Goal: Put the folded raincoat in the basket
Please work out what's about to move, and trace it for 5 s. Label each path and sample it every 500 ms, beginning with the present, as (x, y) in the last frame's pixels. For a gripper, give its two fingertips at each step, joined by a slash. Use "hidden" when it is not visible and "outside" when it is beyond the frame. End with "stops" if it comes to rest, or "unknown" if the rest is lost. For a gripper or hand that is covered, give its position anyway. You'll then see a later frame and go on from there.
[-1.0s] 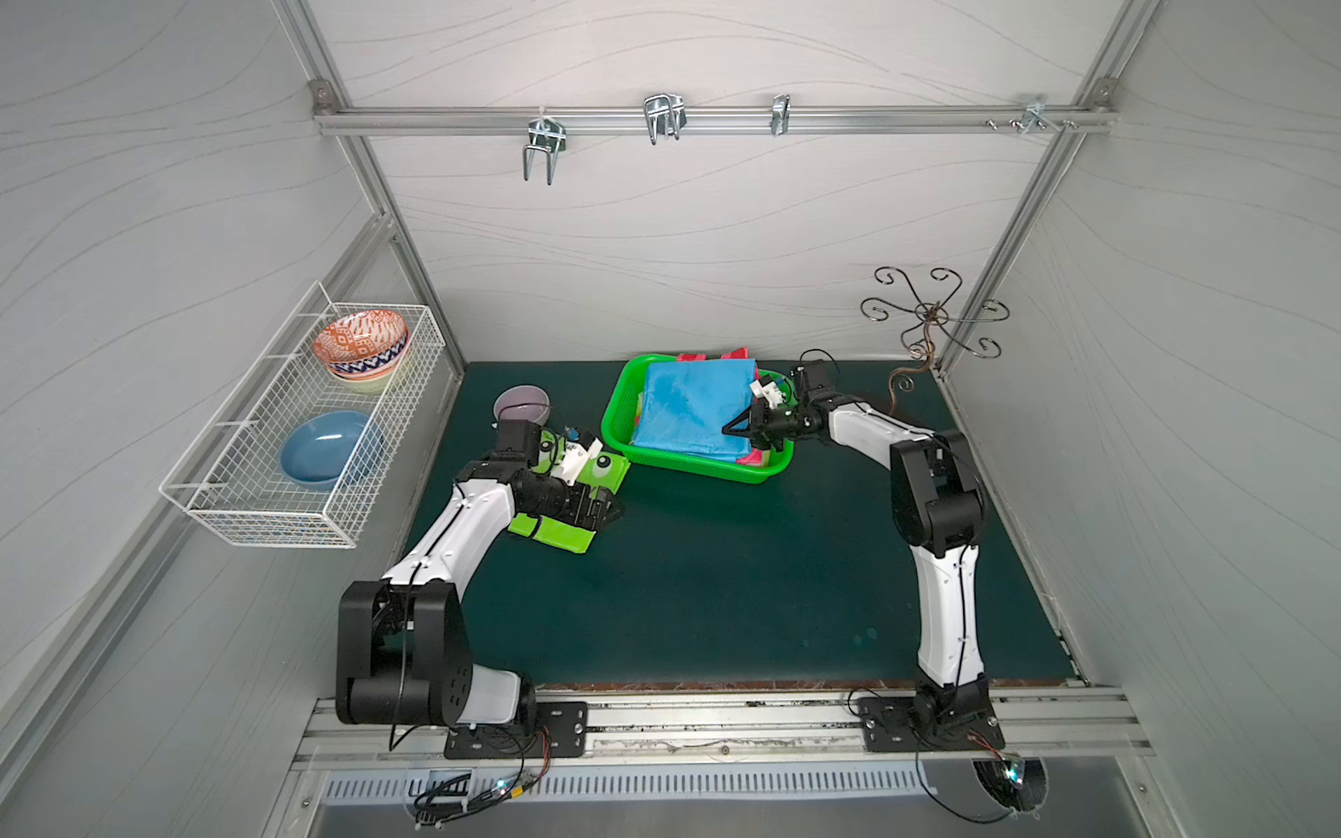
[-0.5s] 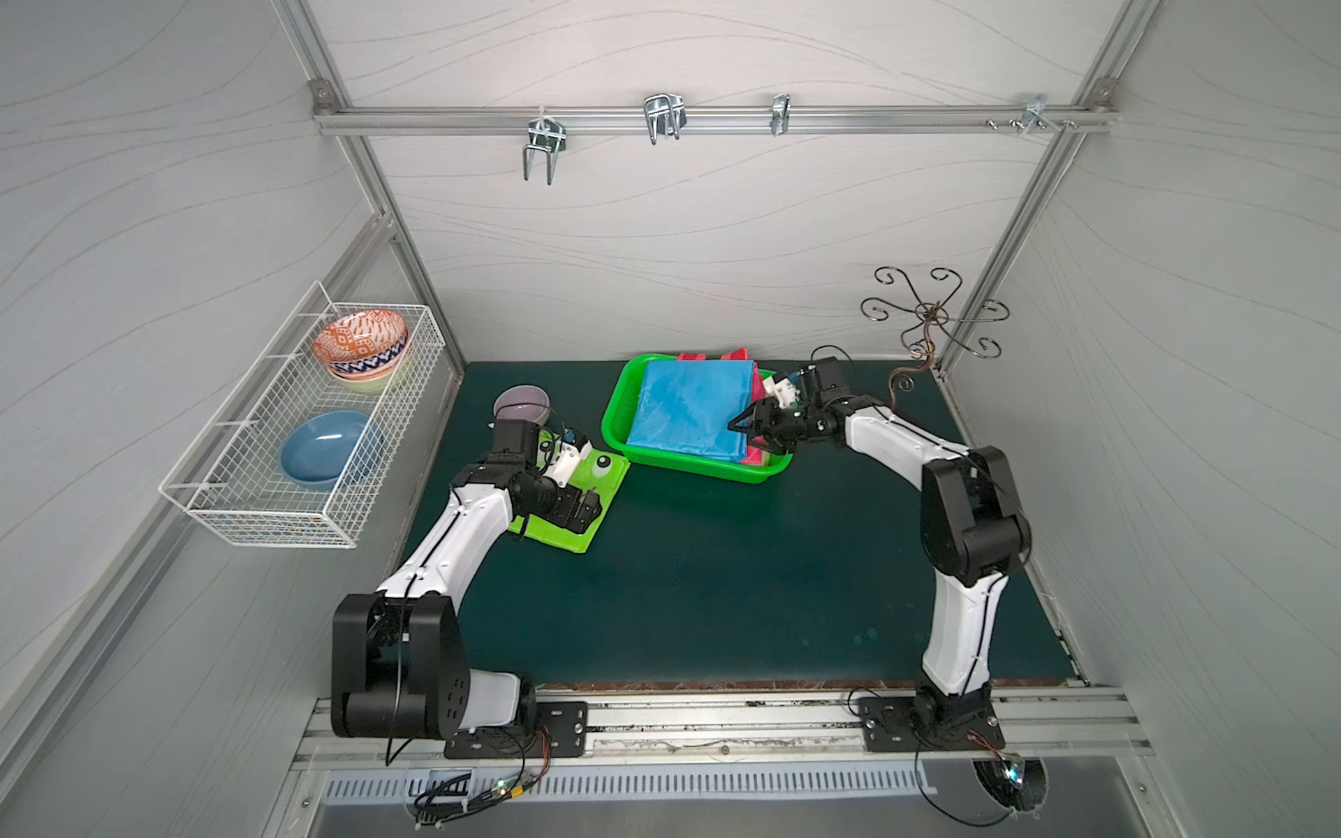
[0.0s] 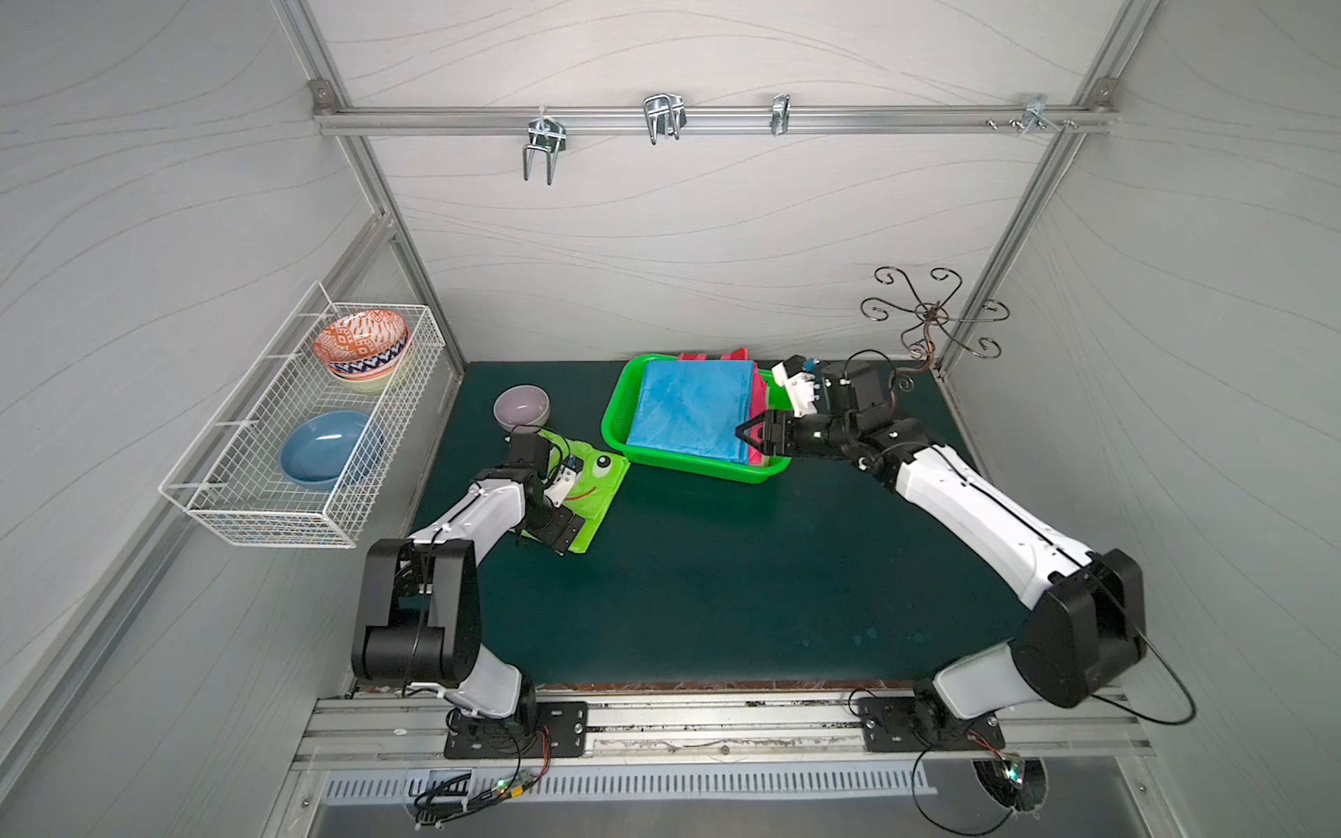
green frog raincoat: (568, 492) (568, 492) (568, 492) (566, 492) (559, 492) (556, 492) (589, 518) (643, 569) (664, 595) (667, 595) (678, 596)
robot's left gripper: (530, 513)/(571, 537) (569, 565)/(589, 598) (534, 530)/(567, 559) (487, 530)/(532, 545) (487, 507)/(530, 519) (491, 508)/(533, 521) (511, 513)/(551, 524) (549, 518)/(582, 521) (599, 555)/(628, 563) (610, 571)/(635, 581) (624, 585)/(637, 586)
robot's right gripper: (737, 431)/(758, 432) (703, 519)/(721, 500) (648, 581)/(652, 544) (582, 583)/(583, 548) (570, 557)/(574, 524) (578, 545)/(581, 531) (608, 565)/(608, 564) (699, 649)/(698, 647) (725, 620)/(739, 576) (730, 587)/(748, 589) (720, 597)/(734, 605)

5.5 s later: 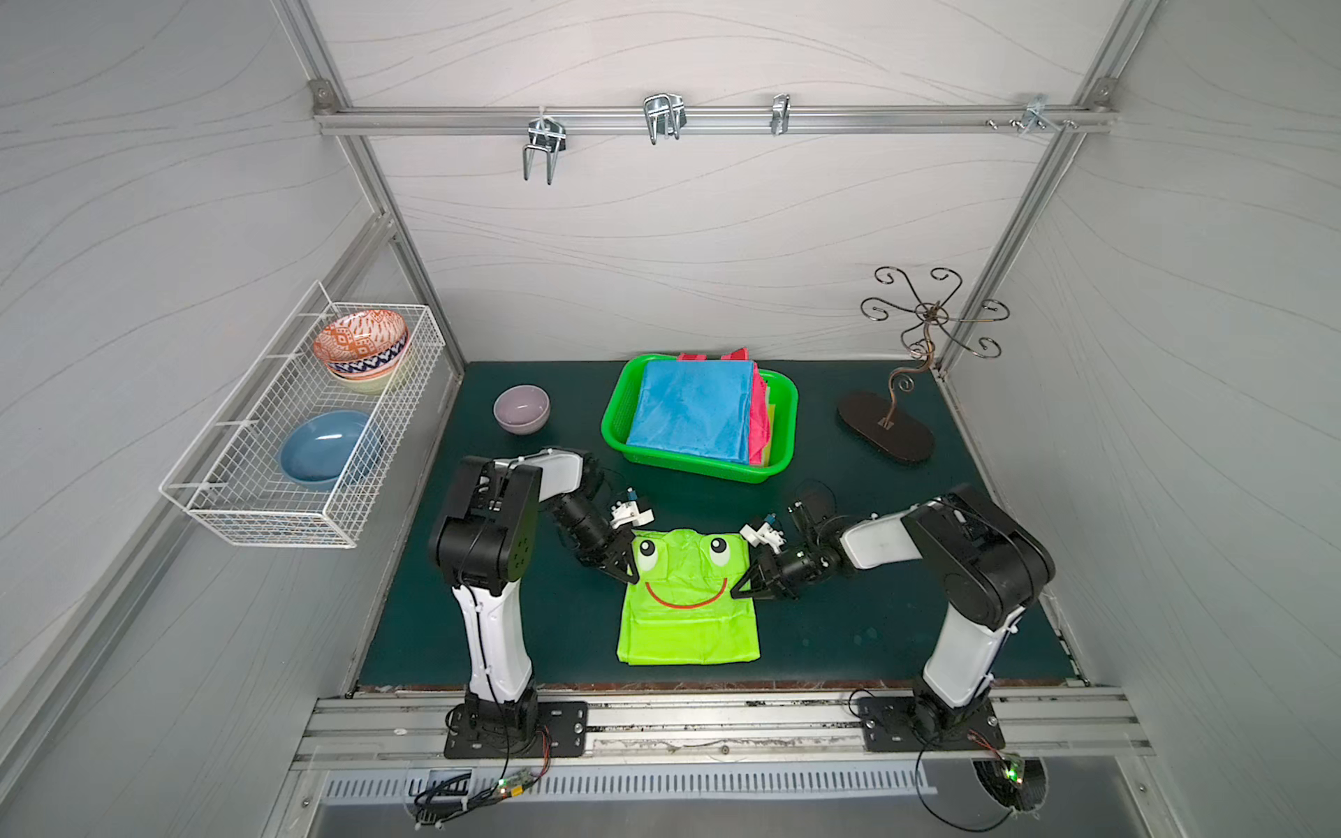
green frog raincoat: (689, 597) (691, 570) (691, 470) (694, 414) (694, 398) (696, 404) stops
robot's left gripper: (635, 583)/(636, 583) (638, 559)/(639, 559) (638, 473)/(639, 474) (647, 391)/(648, 391) (653, 381)/(654, 381) (643, 382)/(659, 388) (609, 380)/(647, 394) (557, 409)/(607, 425) (520, 502)/(570, 503) (529, 486)/(579, 486) (530, 483)/(579, 483)
robot's right gripper: (732, 596)/(733, 597) (731, 562)/(732, 563) (737, 476)/(737, 476) (736, 405)/(736, 405) (728, 399)/(728, 399) (731, 414)/(739, 417) (742, 411)/(776, 415) (781, 459)/(824, 438) (850, 506)/(901, 504) (842, 486)/(889, 485) (838, 472)/(884, 469)

